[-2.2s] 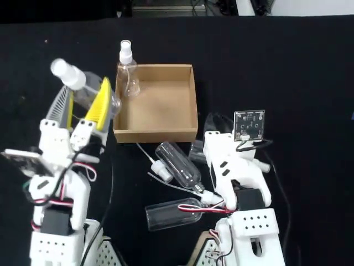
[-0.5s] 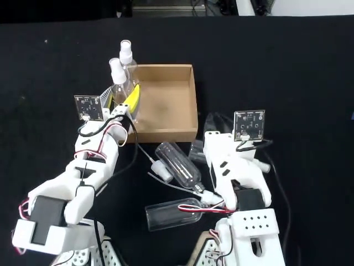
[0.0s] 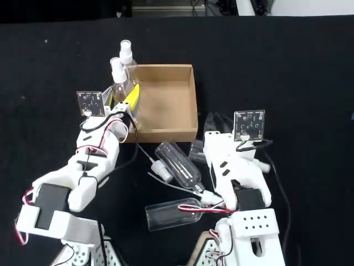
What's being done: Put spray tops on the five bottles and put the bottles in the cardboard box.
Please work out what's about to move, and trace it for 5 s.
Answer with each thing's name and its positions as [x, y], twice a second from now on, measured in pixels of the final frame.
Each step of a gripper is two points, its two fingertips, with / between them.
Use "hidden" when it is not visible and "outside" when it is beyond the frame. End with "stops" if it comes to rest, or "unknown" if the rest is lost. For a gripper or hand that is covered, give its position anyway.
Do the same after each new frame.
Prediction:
clear bottle with white spray top: [123, 92] [126, 94] [125, 92] [127, 95] [128, 99] [128, 98] [129, 97] [128, 96] [129, 94] [129, 92] [127, 90]
left gripper: [113, 85]/[138, 84] [115, 86]/[140, 86] [114, 84]/[139, 83] [115, 84]/[144, 85] [115, 83]/[148, 85] [114, 88]/[147, 91] [114, 103]/[145, 106] [112, 107]/[131, 113] [115, 110]/[129, 115] [120, 110]/[133, 117] [114, 109]/[127, 114]

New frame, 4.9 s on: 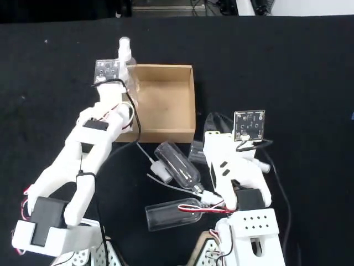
left gripper: [114, 109]/[127, 115] [112, 107]/[125, 113] [103, 108]/[115, 115] [83, 116]/[94, 122] [112, 138]/[123, 148] [152, 179]/[160, 196] [166, 186]/[173, 206] [175, 194]/[184, 218] [181, 198]/[192, 234] [190, 197]/[202, 232] [193, 200]/[202, 227]
right gripper: [210, 114]/[216, 113] [210, 114]/[216, 113] [210, 114]/[216, 113] [211, 114]/[217, 113] [241, 116]/[247, 116] [297, 137]/[302, 138] [324, 163]/[329, 166] outside outside outside outside

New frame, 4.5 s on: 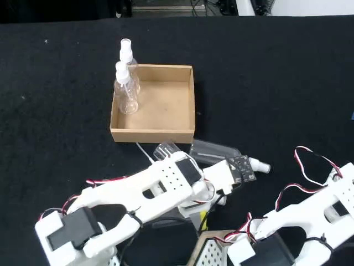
clear plastic bottle: [179, 213] [175, 213] [164, 210] [115, 203] [34, 201] hidden [2, 191] [0, 190] hidden hidden [21, 195]
left gripper: [191, 197]/[202, 232] [193, 201]/[202, 227] [185, 199]/[193, 220] [134, 185]/[146, 203] [45, 168]/[67, 177] [7, 183]/[31, 187] [0, 193]/[22, 196] [0, 194]/[25, 197] [0, 193]/[19, 196] [0, 191]/[15, 195] [10, 178]/[33, 179]
right gripper: outside outside outside outside [291, 151]/[300, 154] [222, 161]/[234, 157] [206, 176]/[219, 169] [205, 178]/[218, 171] [205, 179]/[218, 172] [205, 180]/[219, 172] [206, 192]/[217, 178]

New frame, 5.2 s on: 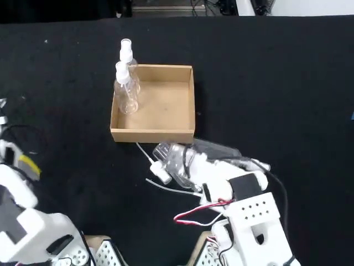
clear plastic bottle: [21, 195] [51, 177] [59, 171] [56, 165] [63, 155] [77, 149] [81, 154] stops
white spray top with tube: [202, 194] [202, 196] [201, 194] [201, 191] [229, 168] [271, 136] hidden hidden [299, 165] [300, 163] [317, 172]
left gripper: [14, 173]/[40, 173] [38, 154]/[63, 150] [45, 147]/[70, 141] [40, 139]/[65, 133] [46, 129]/[71, 122] [61, 124]/[86, 117] [64, 132]/[89, 125] [63, 135]/[88, 126] stops
right gripper: [207, 197]/[217, 181] [207, 207]/[210, 187] [206, 201]/[208, 189] [207, 199]/[209, 187] [233, 179]/[239, 169] [287, 151]/[297, 145] [314, 151]/[324, 148] [298, 155]/[309, 153] [298, 169]/[305, 160] [301, 169]/[303, 157] [305, 165]/[312, 156]

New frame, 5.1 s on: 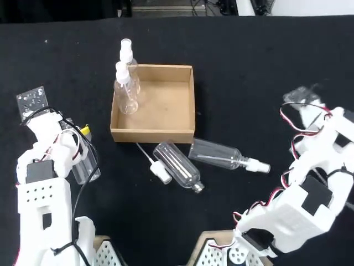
clear plastic bottle: [82, 156] [82, 156] [82, 156] [82, 156] [80, 141] [91, 121] [123, 126] [141, 136] stops
white spray top with tube: [321, 175] [315, 170] [310, 166] [304, 162] [295, 136] [256, 85] [208, 47] [176, 40] [153, 54] [163, 49] [155, 57]
left gripper: [63, 135]/[88, 126] [63, 135]/[88, 126] [63, 135]/[88, 126] [63, 135]/[88, 126] [61, 121]/[88, 113] [74, 102]/[102, 96] [111, 105]/[140, 109] [133, 114]/[162, 126] [136, 116]/[164, 129] stops
right gripper: [305, 164]/[315, 156] [303, 161]/[313, 155] [301, 159]/[311, 153] [298, 156]/[310, 152] [289, 125]/[302, 124] [250, 73]/[267, 74] [197, 34]/[221, 32] [164, 27]/[191, 22] [140, 41]/[164, 36] [152, 35]/[178, 30] [144, 45]/[168, 39]

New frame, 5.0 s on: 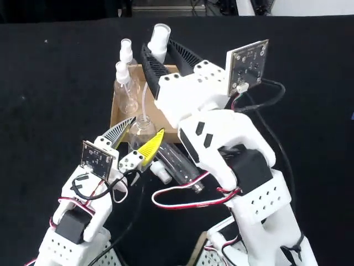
clear plastic bottle: [142, 138] [142, 138] [142, 138] [142, 138] [127, 131] [128, 117] [131, 104] [125, 97] [124, 101] [125, 105] [125, 109]
white spray top with tube: [155, 57] [151, 89] [144, 118] [144, 118] [128, 109] [128, 95] [133, 79] [126, 72] [124, 77] [124, 82] [124, 86]
left gripper: [136, 116]/[164, 129] [136, 116]/[164, 129] [136, 116]/[164, 129] [136, 116]/[164, 129] [118, 108]/[148, 116] [117, 93]/[150, 101] [123, 82]/[153, 88] [115, 76]/[143, 80] [114, 80]/[142, 83] [115, 85]/[142, 87] [116, 89]/[142, 91]
right gripper: [144, 45]/[168, 39] [141, 79]/[162, 71] [139, 83]/[168, 69] [191, 75]/[196, 67] [228, 106]/[234, 105] stops

